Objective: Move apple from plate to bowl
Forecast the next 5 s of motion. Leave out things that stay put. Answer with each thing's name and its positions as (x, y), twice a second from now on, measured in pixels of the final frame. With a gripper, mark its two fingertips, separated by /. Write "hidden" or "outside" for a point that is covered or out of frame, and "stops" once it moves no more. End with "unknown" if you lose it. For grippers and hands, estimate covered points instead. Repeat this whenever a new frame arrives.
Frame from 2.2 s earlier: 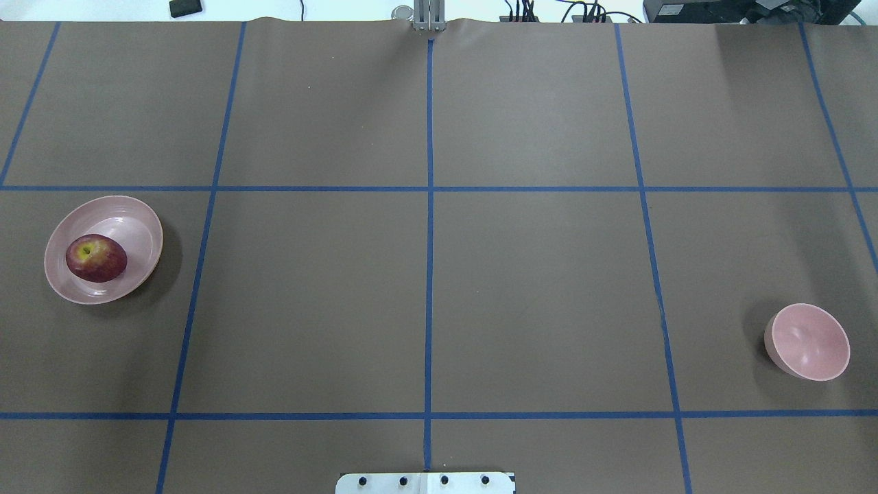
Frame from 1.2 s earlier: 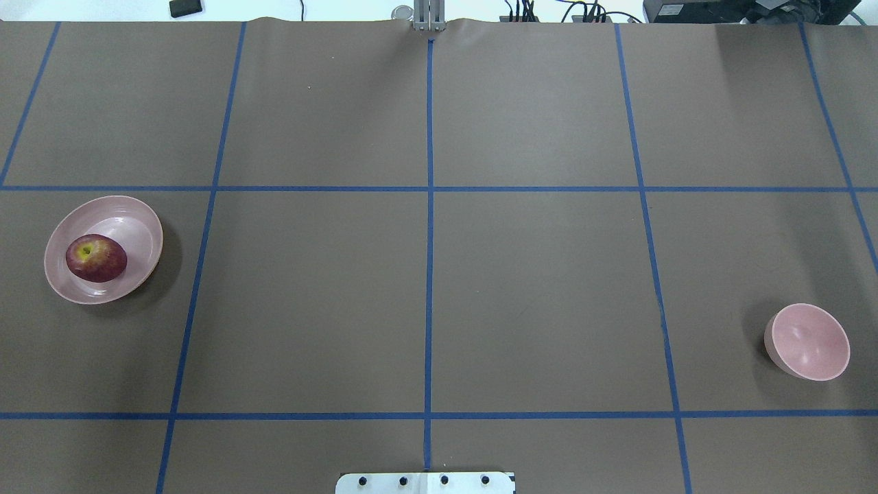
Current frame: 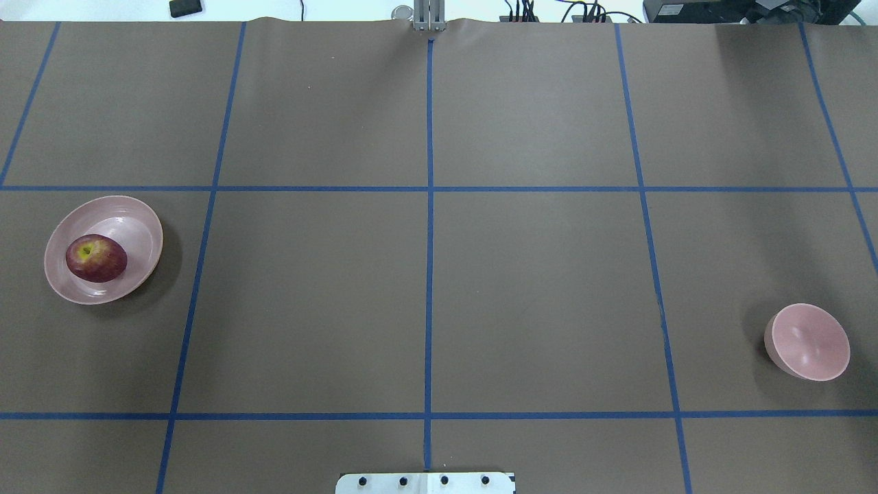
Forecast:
pink bowl: (807, 342) (807, 342) (807, 342) (807, 342) (807, 342) (804, 342) (799, 343) (792, 340) (776, 309) (716, 247) (659, 209)
robot's left gripper: outside outside outside outside outside outside outside outside outside outside/(7, 172) (6, 205)/(65, 200)
robot's right gripper: outside (806, 184)/(851, 187) (798, 237)/(837, 232) (803, 278)/(840, 269) (809, 302)/(843, 289) (811, 320)/(841, 303) (806, 336)/(831, 320) (811, 332)/(813, 330) (794, 304)/(796, 304) (742, 252)/(743, 252) (679, 211)/(681, 211)

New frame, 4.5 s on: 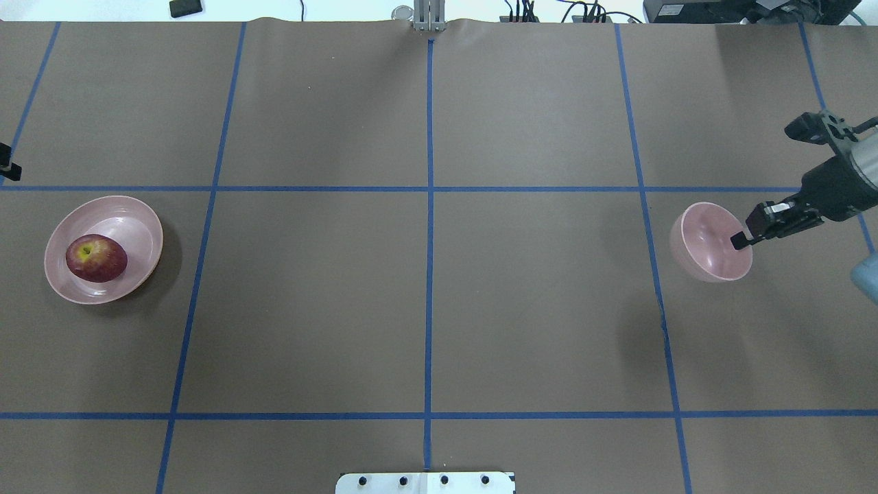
red apple: (96, 258) (96, 258) (96, 258) (96, 258) (96, 258) (97, 257) (99, 257) (107, 247) (122, 236) (129, 232) (141, 225)
pink bowl: (711, 242) (654, 206) (599, 174) (572, 184) (546, 194) (522, 205) (501, 216) (457, 220) (421, 210) (429, 202) (435, 198)
robot's left gripper: outside/(12, 174) (11, 208)/(71, 203) (44, 232)/(102, 228) (56, 249)/(113, 247) (61, 255)/(116, 254) (70, 259)/(121, 259) (77, 258)/(123, 258) (84, 244)/(135, 244) (98, 235)/(150, 234) (104, 231)/(155, 231) (115, 226)/(165, 226)
robot's right gripper: (736, 247)/(737, 247) (675, 208)/(677, 208) (627, 184)/(629, 185) (591, 192)/(594, 193) (571, 205)/(573, 205) (550, 207)/(552, 207) (533, 222)/(535, 222) (488, 228)/(490, 229) (455, 215)/(457, 215) (462, 210)/(464, 210) (462, 198)/(473, 199)

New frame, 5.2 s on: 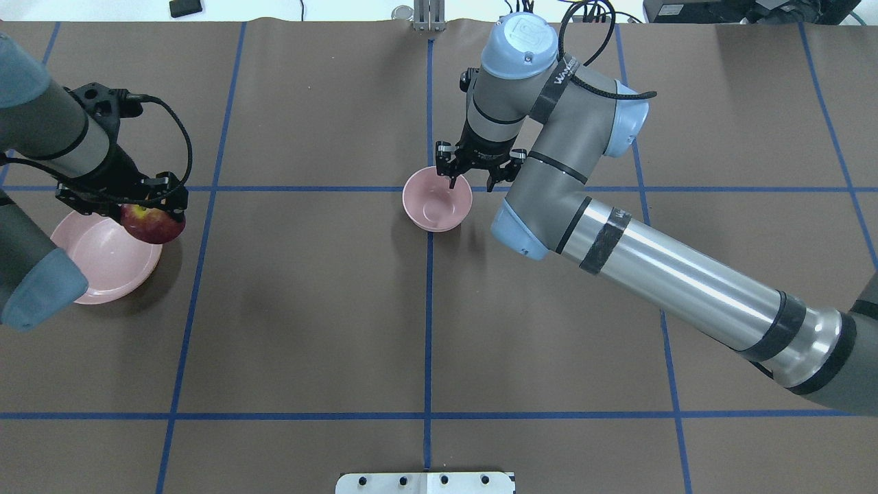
red apple: (152, 220) (261, 201) (335, 193) (405, 186) (435, 184) (436, 195) stops
robot's left gripper: (128, 220)/(178, 218) (234, 203)/(281, 195) (335, 195)/(381, 182) (390, 191)/(434, 177) (413, 189)/(454, 176) (414, 198)/(454, 186) (414, 204)/(460, 190) (396, 191)/(445, 176) (264, 155)/(320, 154) (101, 127)/(160, 131) outside
robot's right gripper: (455, 187)/(485, 189) (479, 147)/(529, 152) (583, 143)/(633, 140) (673, 136)/(724, 128) (720, 133)/(771, 124) (738, 138)/(791, 129) (748, 146)/(801, 138) (767, 161)/(821, 151) (838, 176)/outside outside outside

